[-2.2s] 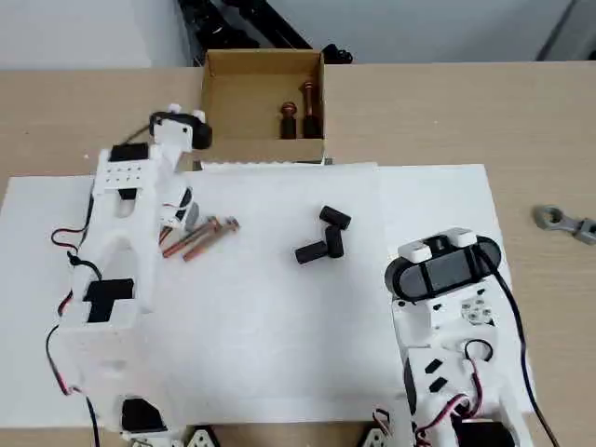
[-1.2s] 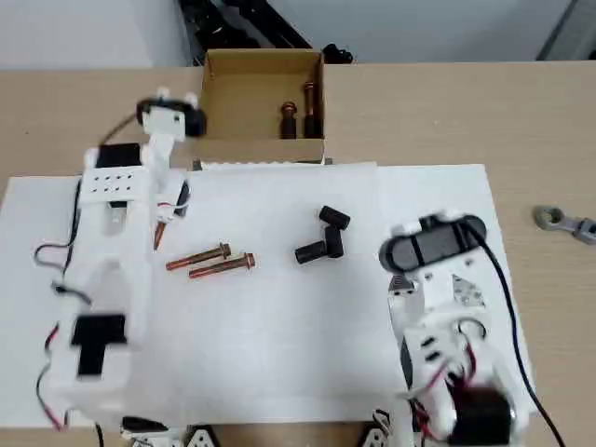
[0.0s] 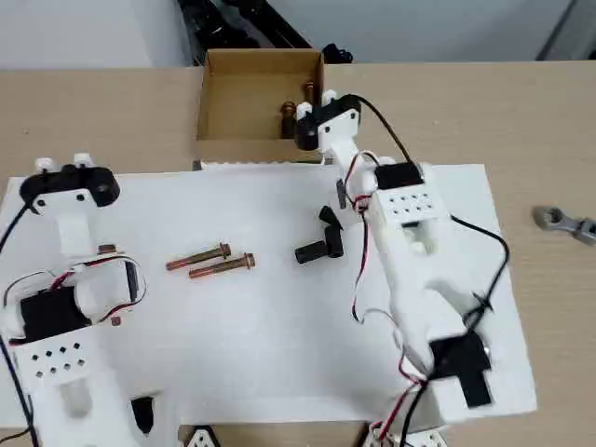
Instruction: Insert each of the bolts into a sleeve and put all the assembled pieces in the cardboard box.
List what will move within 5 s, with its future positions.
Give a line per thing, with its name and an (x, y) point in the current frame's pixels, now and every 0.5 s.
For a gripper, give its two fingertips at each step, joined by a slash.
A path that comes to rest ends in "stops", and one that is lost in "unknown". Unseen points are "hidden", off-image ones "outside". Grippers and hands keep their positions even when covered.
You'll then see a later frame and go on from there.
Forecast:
copper-colored bolt: (112, 284) (112, 284) (112, 284) (112, 284) (112, 284) (112, 284) (112, 284) (111, 277) (111, 248) (136, 233) (147, 221)
black cylindrical sleeve: (335, 218) hidden hidden hidden (335, 214) (335, 214) (334, 210) (336, 176) hidden (410, 215) (366, 207)
left gripper: (101, 261)/(116, 260) (101, 261)/(116, 260) (101, 261)/(116, 260) (101, 261)/(116, 260) (101, 261)/(116, 260) (101, 261)/(116, 260) (101, 261)/(116, 260) (100, 255)/(115, 254) (100, 229)/(116, 227) (124, 214)/(140, 212) (135, 201)/(152, 199)
right gripper: (343, 220)/(357, 201) (328, 229)/(344, 207) (327, 228)/(343, 207) (324, 229)/(341, 206) (329, 223)/(342, 205) (329, 223)/(342, 206) (328, 220)/(341, 202) (343, 192)/(358, 174) (389, 205)/(411, 193) (397, 223)/(419, 216) (354, 220)/(377, 213)

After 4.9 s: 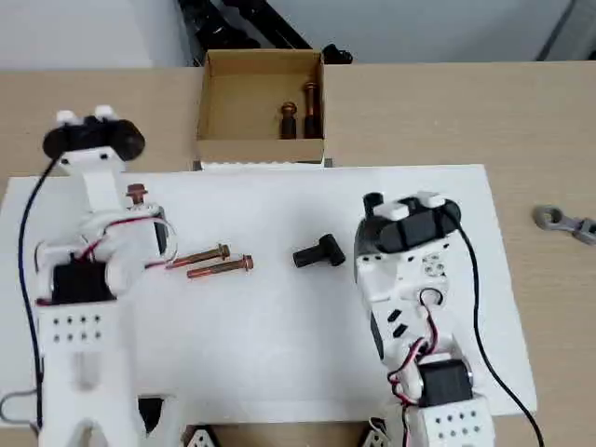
copper-colored bolt: (143, 226) (165, 199) (162, 150) (198, 158) (218, 165) (244, 164) (238, 162) (239, 166) (249, 182) (270, 196) (285, 168)
black cylindrical sleeve: (375, 210) (327, 197) (248, 220) (252, 211) (259, 209) (261, 211) (260, 211) (262, 212) (266, 212) (275, 206) (283, 165)
left gripper: (130, 207)/(147, 205) (153, 179)/(170, 177) (147, 131)/(165, 128) (180, 142)/(201, 137) (199, 150)/(221, 144) (225, 148)/(247, 144) (219, 146)/(241, 142) (219, 151)/(243, 147) (227, 167)/(256, 163) (220, 177)/(265, 180) (191, 190)/(234, 195)
right gripper: (363, 222)/(386, 215) (315, 212)/(338, 202) (238, 235)/(260, 219) (242, 225)/(265, 210) (248, 223)/(273, 208) (249, 225)/(274, 210) (249, 225)/(273, 210) (250, 226)/(274, 210) (254, 226)/(278, 210) (263, 218)/(287, 203) (272, 177)/(295, 164)

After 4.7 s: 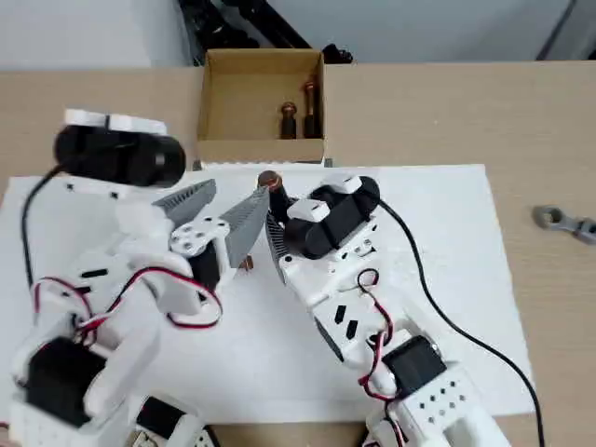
copper-colored bolt: (281, 202) (287, 145) (293, 88) (282, 88) (250, 132) (240, 142) hidden hidden hidden hidden (239, 143)
black cylindrical sleeve: (279, 201) (285, 141) (292, 81) (279, 79) (243, 129) (232, 142) hidden hidden hidden hidden (231, 143)
left gripper: (213, 180)/(267, 186) (176, 197)/(212, 201) (138, 213)/(157, 216) (143, 224)/(161, 227) (143, 221)/(162, 224) (165, 210)/(181, 213) (176, 222)/(191, 234) (187, 243)/(199, 259) (192, 247)/(204, 264) (195, 247)/(207, 263) (198, 247)/(210, 262)
right gripper: (267, 212)/(292, 197) (275, 153)/(298, 142) (283, 93)/(304, 86) (272, 93)/(292, 86) (271, 99)/(302, 90) (292, 121)/(318, 107) (323, 147)/(347, 130) (345, 197)/(369, 181) (351, 215)/(374, 199) (353, 223)/(376, 208) (355, 232)/(378, 216)

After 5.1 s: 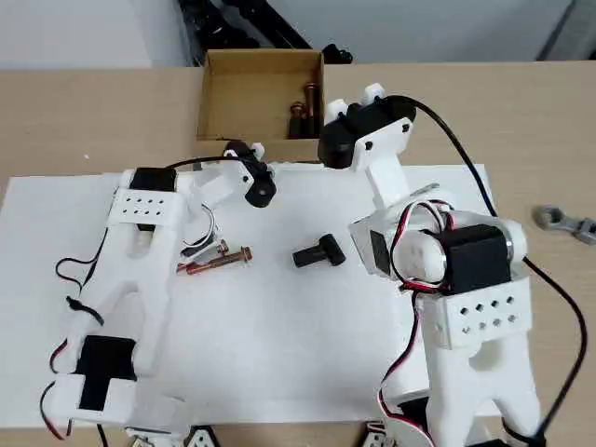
copper-colored bolt: (199, 258) (199, 259) (199, 257) (199, 258) (198, 258) hidden hidden (132, 244) (135, 250) stops
left gripper: (197, 245)/(209, 260) (198, 253)/(209, 271) (194, 243)/(206, 260) (199, 248)/(209, 263) (202, 250)/(210, 264) (162, 218)/(175, 226) (137, 220)/(152, 224) (127, 230)/(142, 233) stops
right gripper: (355, 232)/(378, 216) (355, 232)/(378, 216) (355, 232)/(378, 216) (355, 232)/(378, 216) (355, 232)/(378, 216) (362, 242)/(386, 227) (349, 254)/(372, 239) (333, 259)/(356, 244) (312, 261)/(337, 246) stops

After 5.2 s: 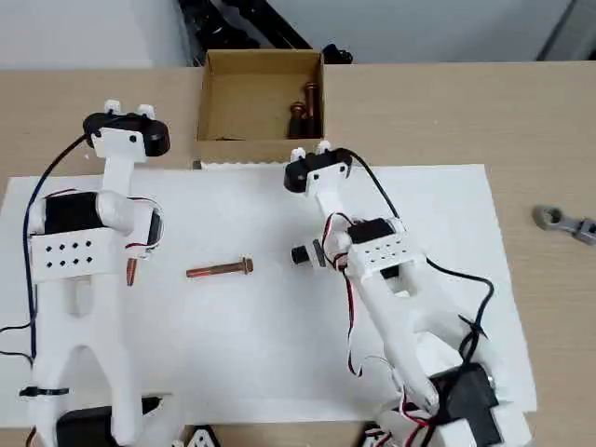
copper-colored bolt: (135, 250) (135, 250) (135, 250) (135, 250) (135, 250) (135, 250) (135, 248) (147, 232) (207, 192) (227, 168) (228, 167)
black cylindrical sleeve: hidden hidden hidden hidden hidden hidden hidden (372, 219) (385, 209) (360, 199) (317, 219)
black cylindrical sleeve: (307, 252) (308, 254) (304, 248) (304, 247) (302, 250) (299, 254) (299, 261) stops
left gripper: (129, 234)/(144, 237) (129, 234)/(144, 237) (129, 234)/(144, 237) (129, 234)/(144, 237) (129, 234)/(144, 237) (129, 234)/(144, 237) (129, 232)/(144, 234) (140, 215)/(156, 215) (200, 171)/(216, 171) (216, 147)/(234, 147) (214, 143)/(233, 143)
right gripper: (314, 259)/(339, 244) (315, 261)/(340, 246) (315, 265)/(338, 249) (315, 266)/(337, 250) (314, 268)/(334, 252) (313, 269)/(331, 255) (324, 264)/(342, 250) (361, 233)/(384, 221) (372, 216)/(397, 210) (346, 206)/(372, 198) (306, 227)/(329, 216)

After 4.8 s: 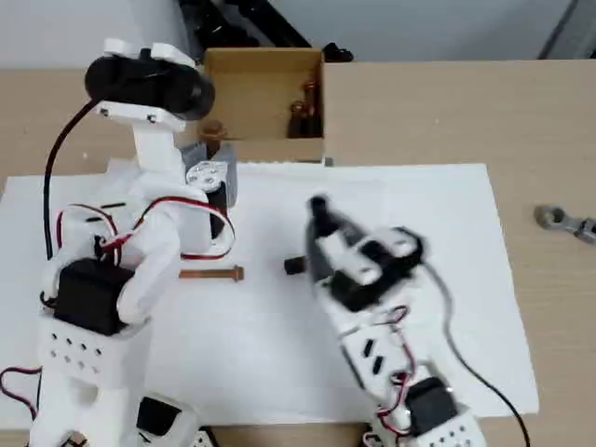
copper-colored bolt: (220, 167) (240, 166) (260, 166) (261, 170) (256, 181) (269, 199) (273, 211) (271, 204) (271, 205) (278, 224) (292, 243)
black cylindrical sleeve: (322, 215) (310, 224) (297, 233) (290, 238) (285, 244) (285, 244) (287, 242) (285, 245) (283, 246) (284, 247) (290, 245)
left gripper: (206, 143)/(225, 143) (225, 143)/(245, 142) (245, 143)/(264, 141) (244, 149)/(265, 145) (237, 159)/(259, 155) (251, 177)/(274, 172) (254, 191)/(277, 188) (252, 182)/(275, 177) (253, 181)/(275, 177) (258, 200)/(292, 199) (235, 212)/(284, 216)
right gripper: (311, 223)/(334, 212) (298, 232)/(321, 220) (285, 240)/(308, 228) (277, 246)/(301, 233) (273, 251)/(296, 238) (273, 251)/(296, 238) (275, 251)/(298, 236) (273, 253)/(296, 239) (271, 255)/(295, 241) (272, 255)/(295, 241) (278, 251)/(301, 238)

